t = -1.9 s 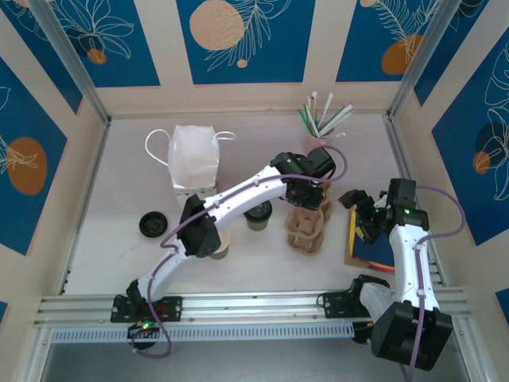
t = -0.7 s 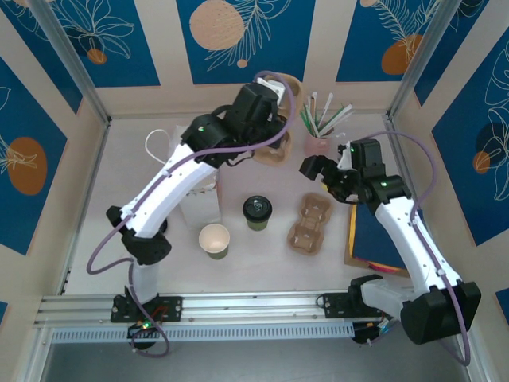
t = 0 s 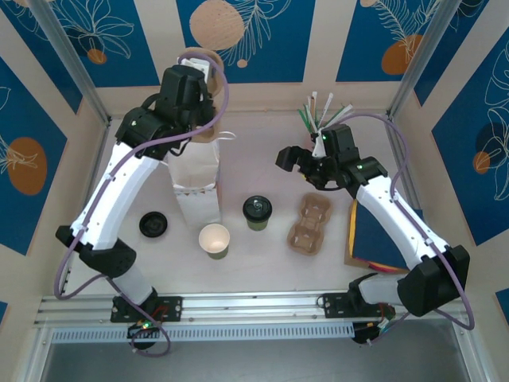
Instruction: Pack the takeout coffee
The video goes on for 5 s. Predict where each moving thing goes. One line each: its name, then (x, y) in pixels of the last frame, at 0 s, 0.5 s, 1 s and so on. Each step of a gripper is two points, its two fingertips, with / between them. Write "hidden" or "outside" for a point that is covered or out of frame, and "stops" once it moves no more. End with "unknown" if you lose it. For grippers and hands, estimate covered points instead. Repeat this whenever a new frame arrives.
brown pulp cup carrier: (202, 96) (193, 123) (196, 145) (195, 156) (195, 161) (194, 165) (193, 170) (194, 172) (194, 174) (194, 176) (194, 179)
robot's left gripper: (195, 96)/(202, 97) (185, 122)/(191, 123) (188, 141)/(194, 141) (189, 156)/(195, 157) (191, 163)/(196, 164) (192, 170)/(197, 171) (191, 176)/(197, 177) (192, 178)/(197, 178) (192, 182)/(197, 183) (192, 186)/(197, 187) (192, 193)/(197, 194)
robot's right gripper: (279, 162)/(302, 174) (270, 156)/(292, 167) (266, 153)/(288, 164) (264, 153)/(287, 164) (267, 150)/(289, 161) (268, 150)/(290, 161) stops

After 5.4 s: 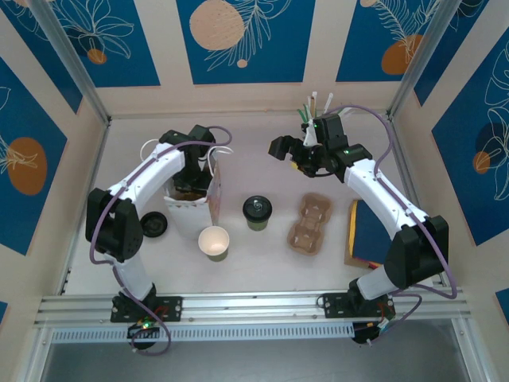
robot's left gripper: (192, 193)/(197, 194) (192, 194)/(197, 195) (191, 195)/(196, 196) (192, 198)/(197, 198) (192, 202)/(197, 203) (192, 204)/(197, 205) (192, 205)/(197, 206) (193, 207)/(197, 208) stops

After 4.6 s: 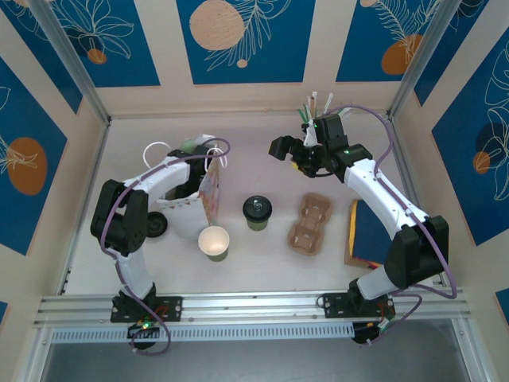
robot's left gripper: (192, 209)/(196, 210) (192, 209)/(196, 210) (192, 210)/(196, 210) (191, 210)/(197, 210) (189, 209)/(199, 211) (186, 206)/(198, 208) (182, 202)/(196, 204) (179, 192)/(195, 194) (175, 172)/(195, 174) (172, 168)/(195, 171) (166, 160)/(196, 162)

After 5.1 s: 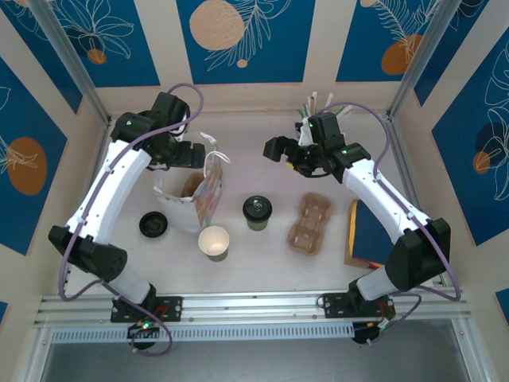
brown pulp cup carrier: (196, 197) (196, 197) (196, 197) (197, 197) (201, 196) (204, 196) (204, 196) (204, 196) (204, 195) (206, 192) (208, 190)
white paper bag with handles: (191, 180) (191, 180) (191, 180) (191, 179) (196, 177) (199, 176) (200, 176) (200, 176) (200, 175) (202, 173) (206, 172)
robot's left gripper: (165, 159)/(196, 161) (164, 156)/(197, 158) (168, 158)/(199, 159) (184, 159)/(207, 158) (200, 149)/(220, 141) (193, 147)/(216, 140) (200, 140)/(221, 128) (203, 139)/(223, 125) (206, 136)/(224, 121) (210, 126)/(227, 112) (215, 124)/(228, 112)

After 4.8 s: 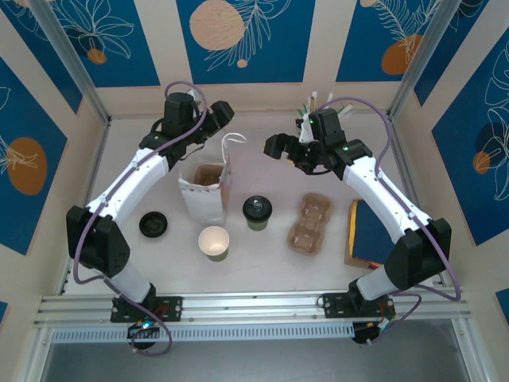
robot's left gripper: (213, 125)/(229, 111) (216, 123)/(226, 114) (211, 132)/(223, 122) (216, 136)/(226, 127) (221, 129)/(227, 122) (226, 130)/(230, 126) (228, 126)/(228, 126) (221, 129)/(231, 120) (205, 125)/(223, 115) (196, 133)/(215, 125) (197, 151)/(216, 143)
robot's right gripper: (267, 151)/(290, 160) (267, 152)/(289, 161) (267, 154)/(289, 163) (268, 155)/(290, 164) (268, 155)/(291, 165) (268, 156)/(291, 165) (269, 157)/(292, 167) (269, 157)/(292, 167) (264, 131)/(288, 135) (231, 120)/(250, 116) (229, 129)/(246, 122)

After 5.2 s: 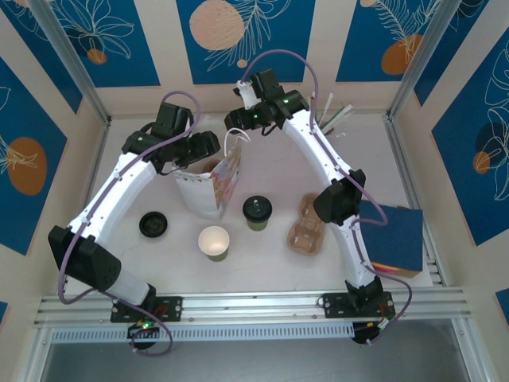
robot's left gripper: (197, 155)/(215, 147) (196, 156)/(215, 148) (198, 151)/(217, 143) (198, 134)/(220, 127) (204, 149)/(232, 147) (190, 187)/(222, 186) (220, 203)/(253, 209) (247, 203)/(276, 213) (247, 199)/(271, 213) (246, 193)/(263, 211) (251, 196)/(265, 213)
robot's right gripper: (231, 126)/(248, 119) (240, 118)/(259, 113) (232, 121)/(253, 116) (242, 110)/(268, 107) (271, 135)/(298, 137) (277, 169)/(304, 171) (287, 192)/(314, 194) (308, 199)/(336, 204) (310, 201)/(337, 207) stops

